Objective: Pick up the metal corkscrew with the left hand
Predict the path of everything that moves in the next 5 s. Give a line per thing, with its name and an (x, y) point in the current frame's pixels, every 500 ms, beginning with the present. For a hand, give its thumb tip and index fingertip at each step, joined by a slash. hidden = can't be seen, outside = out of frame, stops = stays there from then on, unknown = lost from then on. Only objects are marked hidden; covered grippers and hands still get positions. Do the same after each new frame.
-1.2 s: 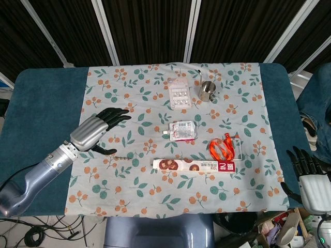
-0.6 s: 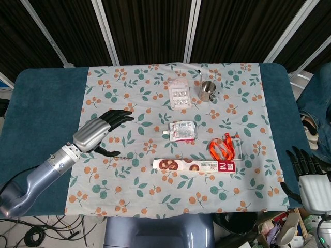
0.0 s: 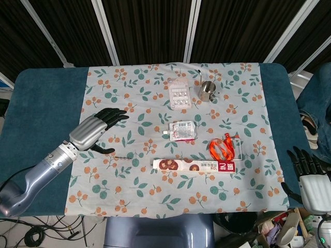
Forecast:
small metal corkscrew: (122, 158) (122, 158) (122, 158) (122, 158) (122, 158) (122, 158) (122, 158) (122, 158) (124, 157) (122, 155) (120, 149)
left robot hand: (115, 150)/(129, 117) (93, 153)/(104, 129) (93, 157)/(100, 142) (101, 159)/(106, 149) (113, 160)/(118, 151) (121, 162)/(125, 154) (121, 162)/(124, 156) (120, 161)/(122, 156) (121, 160)/(123, 156) (120, 158)/(121, 154) (120, 152)/(121, 148)

